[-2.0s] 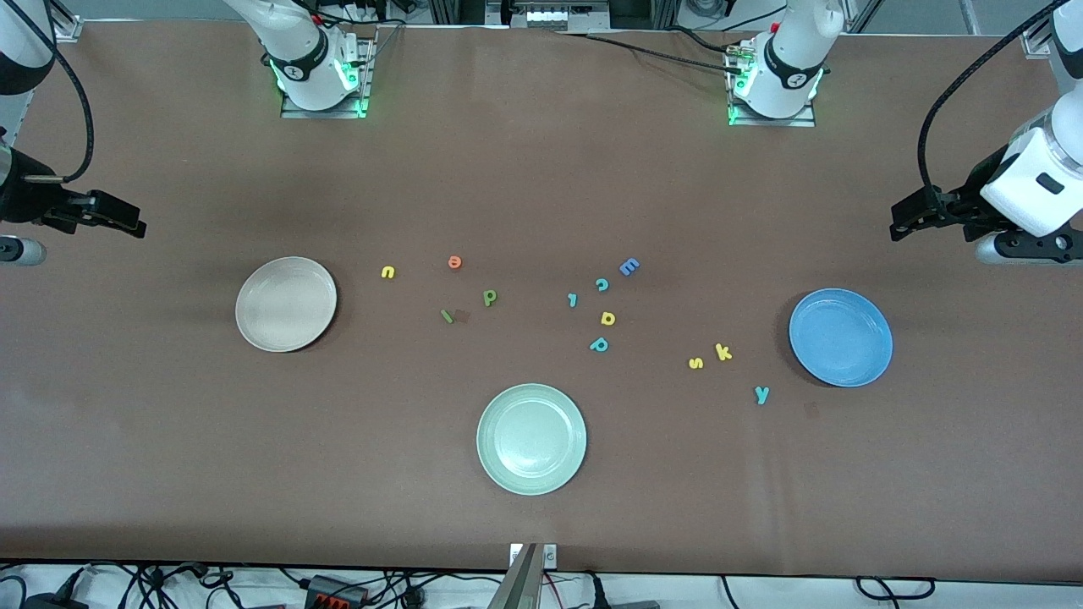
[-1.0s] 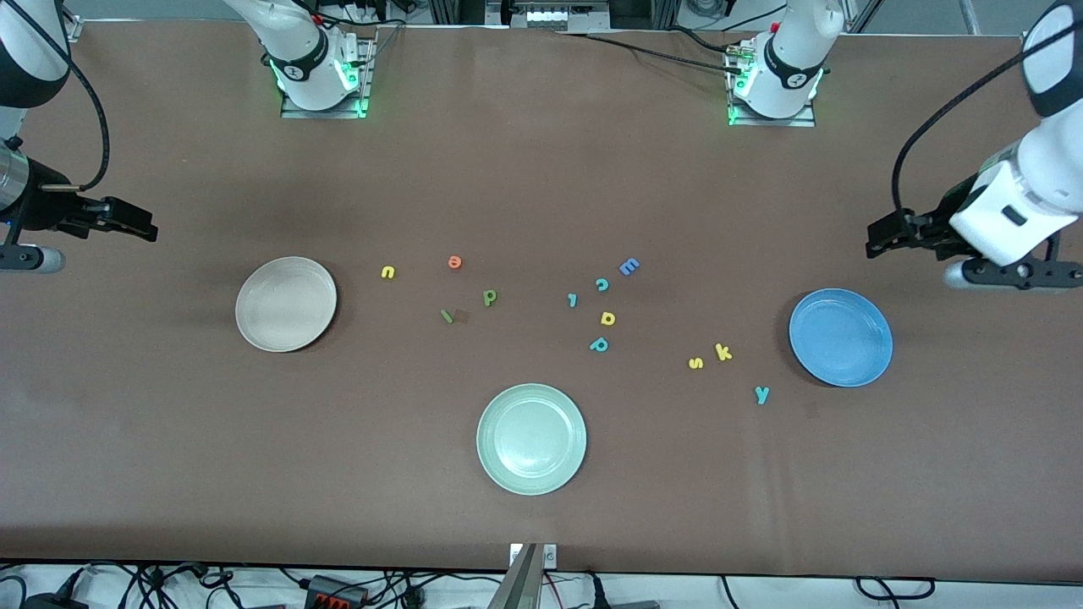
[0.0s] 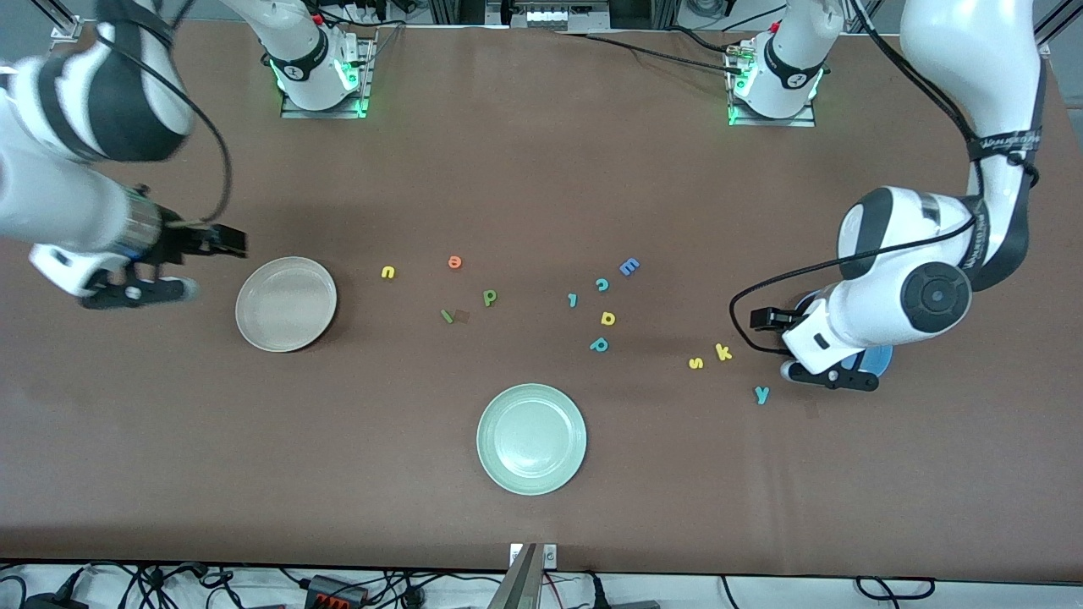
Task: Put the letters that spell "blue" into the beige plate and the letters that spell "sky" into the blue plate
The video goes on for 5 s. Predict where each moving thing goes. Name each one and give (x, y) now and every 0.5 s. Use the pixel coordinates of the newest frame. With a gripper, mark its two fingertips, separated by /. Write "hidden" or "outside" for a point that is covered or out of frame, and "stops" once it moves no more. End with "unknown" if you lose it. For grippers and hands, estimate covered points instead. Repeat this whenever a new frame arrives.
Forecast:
yellow letter u: (387, 272) hidden hidden hidden hidden hidden hidden hidden hidden hidden (308, 303)
robot's left gripper: (759, 324)/(809, 331) (730, 343)/(777, 350) (713, 354)/(757, 361) (712, 350)/(741, 355) (719, 349)/(732, 351) (758, 329)/(770, 329) (816, 318)/(829, 317) (753, 329)/(798, 331) (671, 339)/(717, 347) (687, 350)/(724, 355) (682, 352)/(716, 356)
robot's right gripper: (183, 259)/(240, 252) (309, 292)/(357, 287) (357, 271)/(401, 275) (370, 270)/(409, 275) (381, 272)/(403, 276) (383, 273)/(395, 275) (311, 291)/(323, 294) (280, 293)/(302, 298) (308, 285)/(354, 291) (382, 269)/(426, 273) (437, 266)/(469, 273)

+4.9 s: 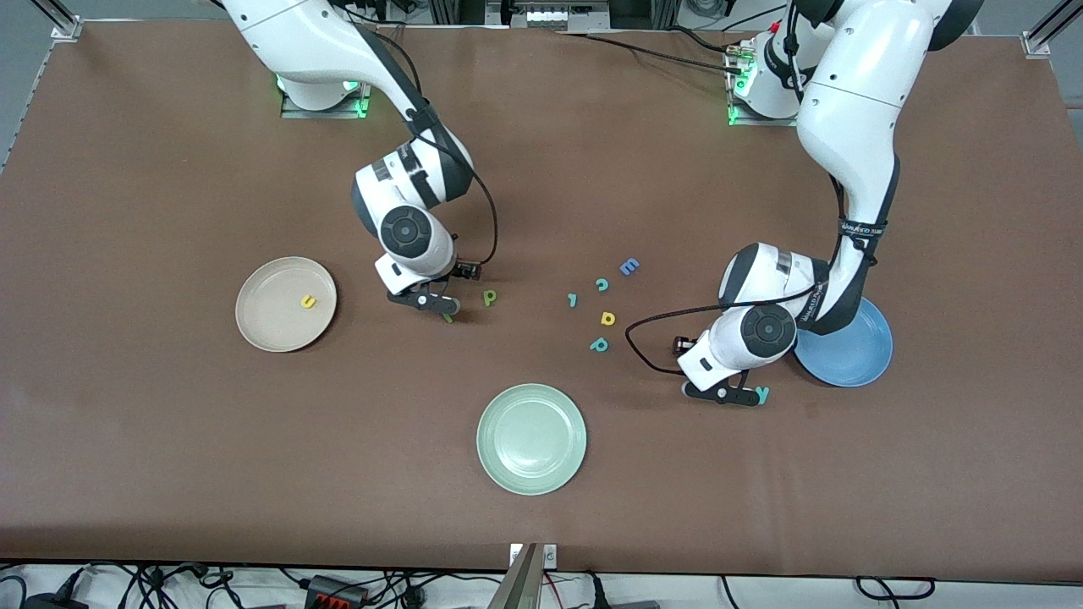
robot's left gripper: (684, 351)/(717, 355) (684, 358)/(711, 361) (691, 368)/(713, 371) (697, 369)/(711, 372) (694, 369)/(711, 371) (690, 364)/(715, 368) (694, 353)/(717, 357) (697, 356)/(715, 359) (695, 361)/(714, 364) (709, 363)/(723, 365) (788, 340)/(803, 341)
robot's right gripper: (431, 266)/(467, 274) (441, 262)/(468, 270) (440, 257)/(465, 265) (442, 258)/(462, 265) (447, 260)/(458, 264) (430, 277)/(442, 281) (301, 304)/(314, 307) (264, 304)/(277, 306) (252, 307)/(288, 313) (314, 319)/(361, 318) (388, 328)/(434, 321)

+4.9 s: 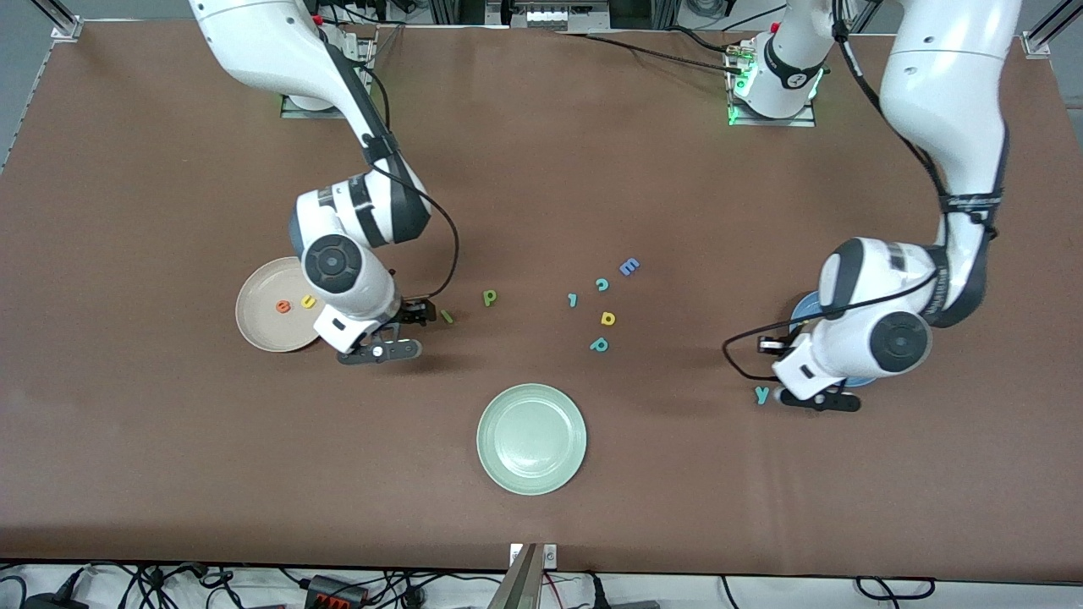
robot's left gripper: (768, 348)/(782, 349) (824, 323)/(839, 324) (806, 338)/(850, 346) (740, 362)/(784, 378) (734, 364)/(776, 381) (746, 378)/(779, 396) (754, 386)/(766, 392) (767, 384)/(778, 390) (814, 341)/(826, 348) (823, 322)/(835, 328) (826, 322)/(865, 342)
robot's right gripper: (375, 327)/(422, 321) (426, 323)/(458, 312) (431, 328)/(452, 318) (433, 328)/(452, 320) (435, 326)/(449, 319) (439, 324)/(445, 321) (394, 338)/(398, 337) (303, 314)/(308, 314) (295, 288)/(302, 288) (285, 298)/(323, 298) (384, 311)/(428, 299)

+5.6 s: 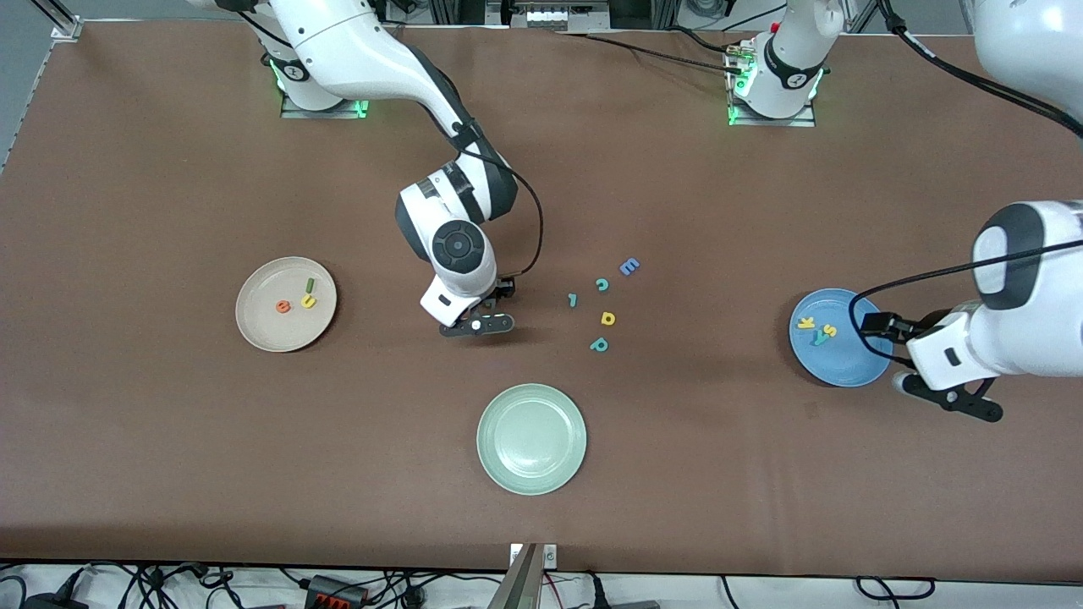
robot's left gripper: (864, 331)/(918, 350) (895, 280)/(957, 290) (892, 240)/(958, 240) (893, 225)/(961, 226) stops
robot's right gripper: (464, 300)/(494, 296) (475, 297)/(503, 295) (475, 296)/(502, 295) (477, 297)/(501, 296) (479, 297)/(498, 296) (482, 297)/(496, 297) (475, 307)/(488, 306) (379, 321)/(393, 322) (306, 301)/(319, 301) (284, 277)/(297, 277) (255, 282)/(298, 284)

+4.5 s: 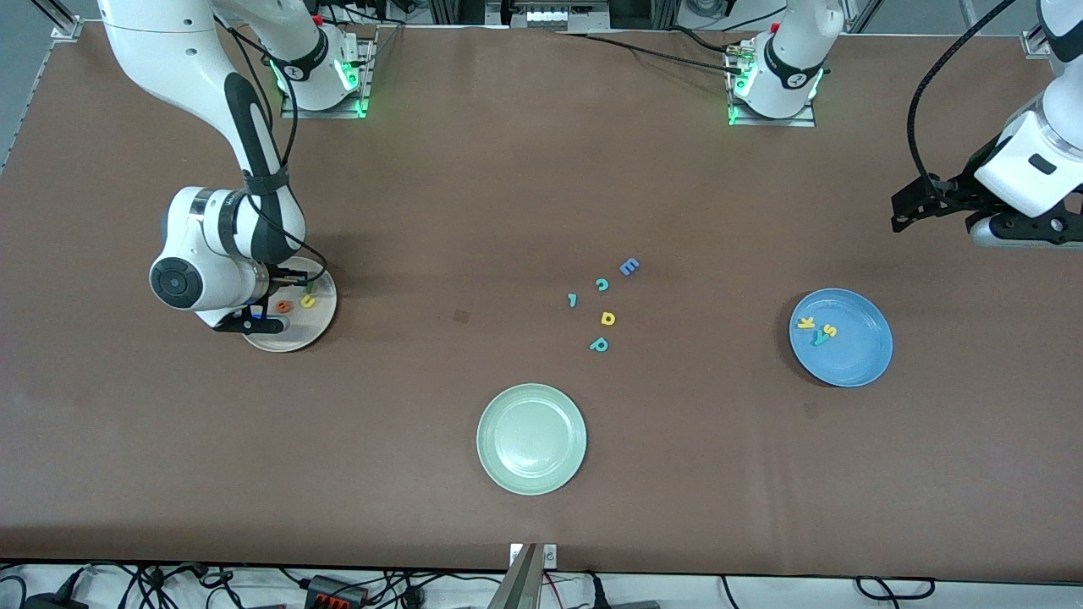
robot's right gripper: (284, 277)/(298, 277) (252, 283)/(296, 285) (160, 283)/(214, 288) (106, 286)/(164, 293) (52, 273)/(116, 278) (27, 263)/(94, 267) (34, 242)/(102, 246) (38, 216)/(106, 222) (39, 217)/(108, 222) (40, 218)/(109, 223) (47, 218)/(116, 223)

